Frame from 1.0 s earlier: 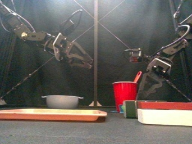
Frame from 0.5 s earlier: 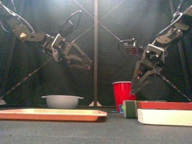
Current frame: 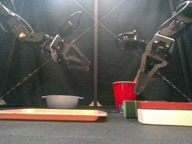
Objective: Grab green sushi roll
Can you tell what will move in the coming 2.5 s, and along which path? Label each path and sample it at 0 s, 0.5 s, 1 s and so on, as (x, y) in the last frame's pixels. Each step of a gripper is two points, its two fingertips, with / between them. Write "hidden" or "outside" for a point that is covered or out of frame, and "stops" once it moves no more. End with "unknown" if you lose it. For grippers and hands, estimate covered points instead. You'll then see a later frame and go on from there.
right gripper: (136, 94)/(138, 93) (140, 100)/(138, 100) (140, 98)/(138, 97) (140, 93)/(139, 92) (139, 97)/(137, 96) (142, 104)/(137, 102)

